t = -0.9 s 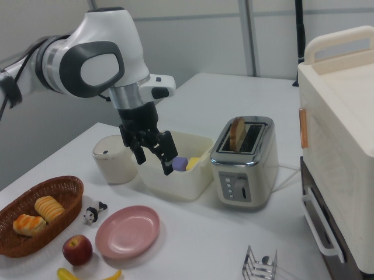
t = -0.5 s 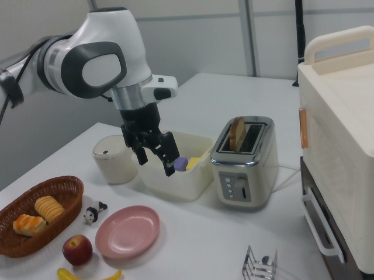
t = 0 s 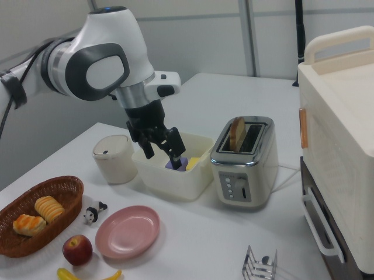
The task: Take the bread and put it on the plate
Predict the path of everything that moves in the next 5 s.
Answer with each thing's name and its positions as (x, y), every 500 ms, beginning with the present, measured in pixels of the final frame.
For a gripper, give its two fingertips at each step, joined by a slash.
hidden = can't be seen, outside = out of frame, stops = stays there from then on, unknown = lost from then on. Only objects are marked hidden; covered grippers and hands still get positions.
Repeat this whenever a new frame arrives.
slice of toast bread: (237, 141) (237, 141) (237, 141) (237, 140) (235, 140) (231, 137) (219, 126) (206, 114) (172, 140) (132, 176) (112, 199)
gripper: (177, 167)/(152, 158) (204, 137)/(180, 130) (228, 128)/(204, 123) (234, 127)/(210, 123) (239, 139)/(219, 136) (235, 134)/(231, 134) (231, 103)/(227, 102) (210, 96)/(206, 95) (180, 138)/(177, 137) (140, 168)/(137, 167) (109, 186)/(105, 186)

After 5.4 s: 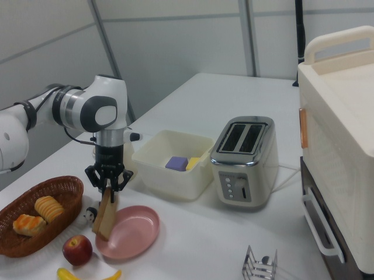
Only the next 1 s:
slice of toast bread: (106, 213) (111, 217) (116, 221)
gripper: (113, 202)/(106, 201) (129, 196)/(102, 192) (144, 182)/(116, 178)

